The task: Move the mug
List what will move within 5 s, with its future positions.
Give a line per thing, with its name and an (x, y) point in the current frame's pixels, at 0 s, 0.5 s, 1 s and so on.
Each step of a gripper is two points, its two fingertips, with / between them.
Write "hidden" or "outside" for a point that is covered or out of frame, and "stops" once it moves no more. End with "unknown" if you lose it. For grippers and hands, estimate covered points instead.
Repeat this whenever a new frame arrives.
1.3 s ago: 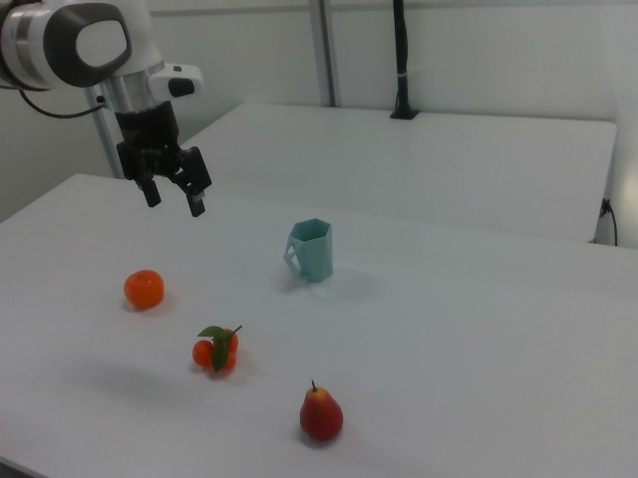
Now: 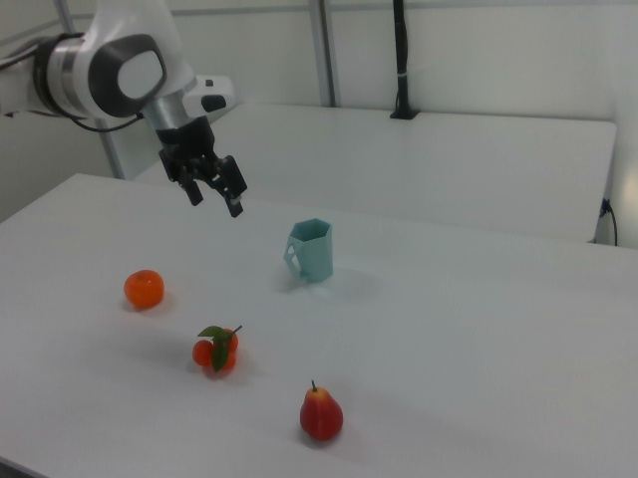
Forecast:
teal hexagonal mug: (311, 250) (311, 250) (311, 250) (311, 250) (312, 248) (265, 244) (225, 249) (212, 268) (200, 284) stops
gripper: (237, 214)/(201, 204) (276, 240)/(243, 228) (298, 265)/(270, 252) (305, 269)/(286, 261) (300, 267)/(292, 264) (278, 253)/(270, 250) (198, 274)/(190, 272) (193, 291)/(184, 289) (194, 304)/(176, 300) (176, 256)/(145, 255) (190, 182)/(147, 178)

